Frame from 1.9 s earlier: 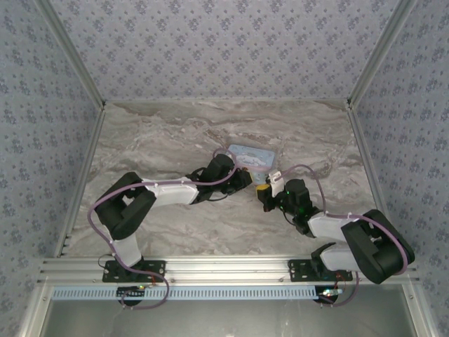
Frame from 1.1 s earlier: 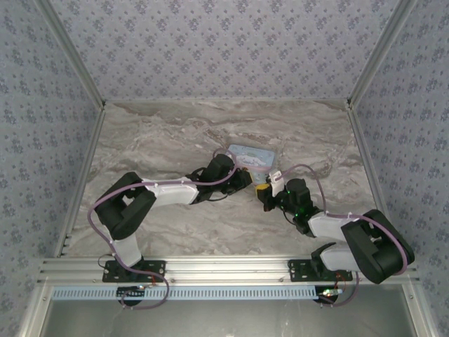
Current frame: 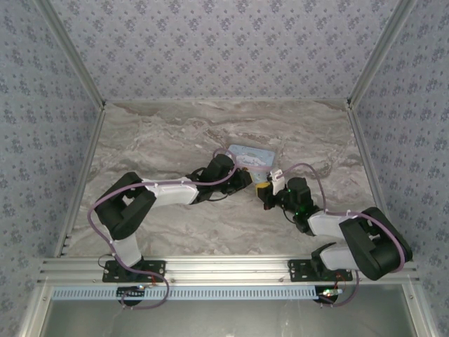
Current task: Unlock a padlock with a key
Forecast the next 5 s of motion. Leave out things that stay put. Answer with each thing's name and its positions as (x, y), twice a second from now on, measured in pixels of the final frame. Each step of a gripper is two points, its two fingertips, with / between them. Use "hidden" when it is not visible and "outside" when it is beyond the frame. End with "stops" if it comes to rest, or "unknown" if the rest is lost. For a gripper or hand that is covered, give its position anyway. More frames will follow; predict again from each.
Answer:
light blue cartoon tin box: (251, 164) (251, 164) (251, 164) (250, 164) (250, 164) (250, 164) (249, 163) (246, 160) (244, 159) stops
small silver key: (255, 185) (255, 185) (255, 185) (255, 185) (255, 185) (255, 185) (254, 184) (251, 181) (249, 179) stops
robot's left gripper: (248, 178)/(251, 177) (248, 179)/(251, 177) (248, 179)/(251, 177) (248, 179)/(251, 177) (248, 179)/(251, 177) (248, 179)/(251, 177) (247, 178)/(250, 176) (246, 176)/(249, 174) (244, 174)/(247, 172) (243, 172)/(246, 170) (243, 170)/(246, 168)
robot's right gripper: (257, 186)/(257, 185) (257, 187)/(257, 187) (256, 187)/(256, 187) (256, 186)/(256, 186) (256, 186)/(256, 186) (256, 186)/(256, 186) (254, 185)/(254, 184) (253, 181)/(253, 180) (250, 179)/(250, 178) (248, 176)/(248, 175) (248, 172)/(248, 172)

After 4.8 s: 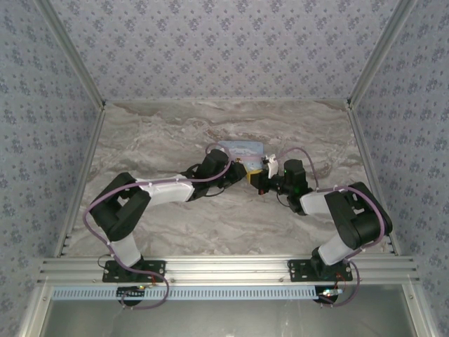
light blue cartoon tin box: (241, 157) (245, 160) (247, 161) (247, 162) (246, 164) stops
small blue padlock: (243, 171) (245, 176) (246, 179) (245, 182) (244, 185) (244, 186) (245, 187) (245, 187) (245, 187) (245, 187) (241, 187)
small silver key: (247, 176) (248, 181) (249, 185) (248, 188) (247, 191) (248, 192) (248, 192) (248, 192) (248, 192) (248, 192) (244, 192)
robot's left gripper: (243, 170)/(246, 169) (244, 174)/(247, 172) (245, 181)/(252, 177) (231, 171)/(242, 166) (217, 180)/(226, 173) (235, 194)/(239, 188) (242, 190)/(244, 184) (243, 187)/(245, 181) (246, 185)/(246, 182) (246, 184)/(246, 182) (239, 184)/(239, 182)
robot's right gripper: (247, 173)/(247, 173) (249, 178)/(249, 178) (251, 184)/(251, 184) (249, 188)/(250, 188) (249, 190)/(249, 190) (249, 192)/(250, 192) (249, 192)/(250, 192) (249, 192)/(249, 192) (248, 192)/(248, 192) (247, 190)/(254, 192) (250, 180)/(267, 174)

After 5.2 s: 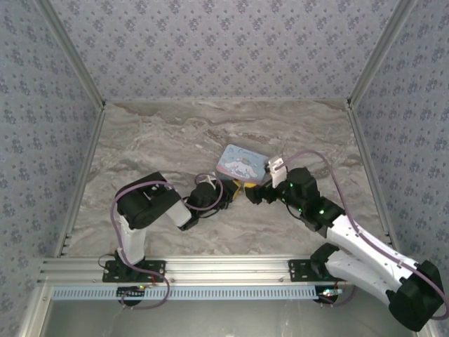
robot's left gripper: (239, 184)/(239, 182) (237, 185)/(237, 183) (237, 184)/(238, 183) (237, 184)/(238, 183) (237, 184)/(237, 183) (237, 182)/(237, 180) (239, 181)/(239, 180) (238, 184)/(238, 179) (221, 179)/(225, 168) (183, 159)/(194, 147) (174, 159)/(187, 146)
robot's right gripper: (246, 183)/(266, 169) (241, 213)/(248, 189) (243, 201)/(247, 187) (239, 195)/(241, 187) (238, 191)/(239, 187) (239, 188)/(239, 188) (239, 189)/(240, 188) (238, 191)/(238, 191) stops

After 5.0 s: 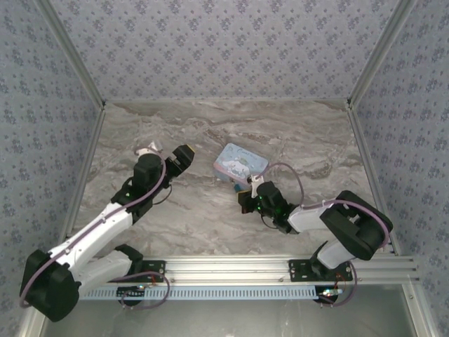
light blue cartoon tin box: (241, 165) (247, 163) (254, 161) (258, 159) stops
small blue padlock: (236, 187) (246, 186) (255, 185) (261, 184) (260, 184) (259, 184) (259, 184) stops
small silver key: (239, 192) (247, 192) (255, 191) (260, 190) (259, 190) (258, 189) (256, 189) (255, 188) (253, 187) stops
robot's left gripper: (174, 159)/(187, 146) (187, 166)/(201, 154) (195, 162)/(209, 151) (209, 161)/(224, 152) (226, 162)/(240, 154) (231, 167)/(243, 159) stops
robot's right gripper: (239, 193)/(239, 193) (257, 189)/(257, 189) (261, 190)/(267, 192) (270, 181)/(283, 186) (263, 178)/(273, 183) (258, 175)/(268, 177) (255, 176)/(264, 178) (255, 175)/(261, 176) (256, 175)/(260, 176) (258, 176)/(261, 176) (260, 176)/(260, 176)

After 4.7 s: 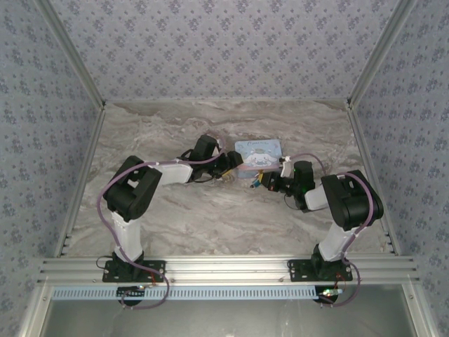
small blue padlock: (257, 182) (258, 180) (262, 178) (268, 182) (267, 198) (261, 218) (259, 222) stops
small silver key: (252, 187) (252, 185) (256, 183) (263, 187) (262, 204) (259, 225) stops
robot's left gripper: (231, 167)/(242, 159) (231, 167)/(242, 159) (230, 167)/(241, 160) (225, 167)/(237, 159) (208, 155)/(221, 150) (182, 155)/(199, 151) (179, 161)/(197, 156) (175, 165)/(194, 159) (160, 157)/(184, 152) (145, 153)/(173, 154) (137, 160)/(165, 161)
robot's right gripper: (259, 176)/(260, 176) (261, 176)/(261, 176) (266, 174)/(266, 174) (273, 177)/(273, 177) (271, 194)/(271, 194) (263, 215)/(263, 215) (259, 215)/(259, 215) (257, 209)/(263, 209) (279, 184)/(289, 184) (305, 168)/(329, 174) (314, 166)/(338, 173)

